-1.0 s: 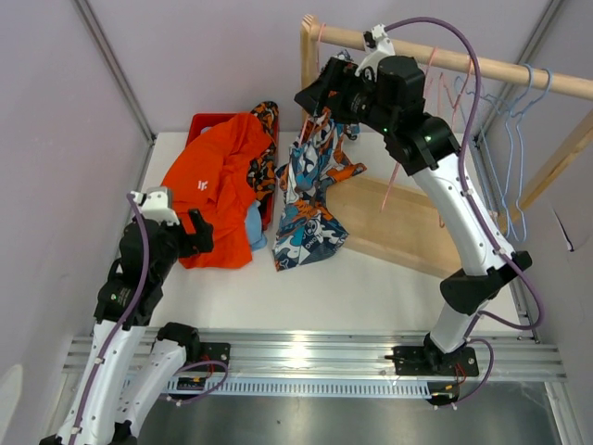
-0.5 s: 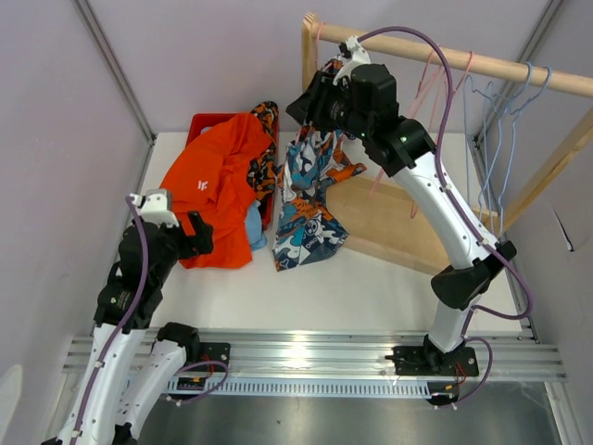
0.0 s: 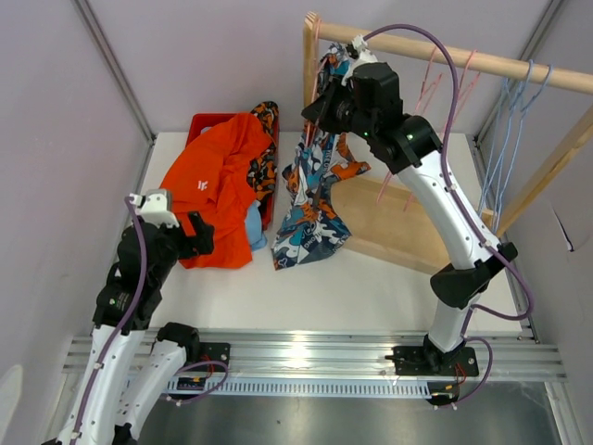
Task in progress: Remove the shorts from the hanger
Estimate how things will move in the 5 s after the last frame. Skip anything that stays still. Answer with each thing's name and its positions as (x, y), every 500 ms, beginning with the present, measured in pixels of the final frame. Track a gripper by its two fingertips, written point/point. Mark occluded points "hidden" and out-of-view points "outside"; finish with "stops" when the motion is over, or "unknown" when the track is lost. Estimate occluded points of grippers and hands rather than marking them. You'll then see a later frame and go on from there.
blue and orange patterned shorts: (318, 176) (335, 159) (343, 164) (350, 167) (342, 188) (333, 221) (285, 235) (218, 203) (225, 177) (233, 181) (233, 183)
pink wire hanger: (316, 102) (341, 89) (350, 90) (356, 96) (363, 120) (382, 188) (395, 133) (384, 109) (382, 121) (382, 123) (369, 108)
robot's left gripper: (178, 229)/(212, 227) (279, 189)/(307, 210) (354, 211)/(379, 238) (368, 211)/(368, 211) (356, 289)/(356, 289) (336, 210)/(336, 210) (256, 224)/(256, 224) (178, 139)/(178, 139) (183, 70)/(190, 69) (201, 132)/(233, 127) (164, 169)/(203, 167)
robot's right gripper: (306, 112)/(306, 112) (336, 99)/(336, 99) (345, 107)/(345, 107) (349, 112)/(349, 112) (356, 115)/(356, 115) (378, 188)/(378, 188) (418, 132)/(419, 132) (378, 108)/(378, 108) (379, 123)/(379, 123) (382, 127)/(382, 127) (380, 133)/(411, 145)

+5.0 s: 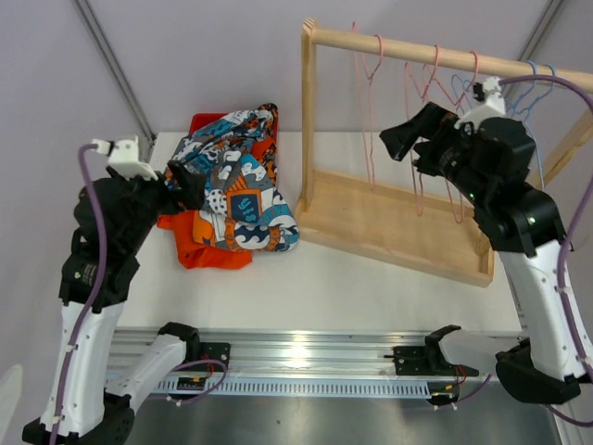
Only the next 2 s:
pink wire hanger: (368, 107) (370, 123) (371, 118) stops
robot's left gripper: (168, 175)/(206, 174) (177, 227)/(211, 227) (173, 233)/(208, 231) stops
robot's right gripper: (385, 133)/(417, 145) (468, 219)/(501, 219) (445, 245)/(478, 255) (442, 242)/(476, 252) (436, 242)/(470, 248)

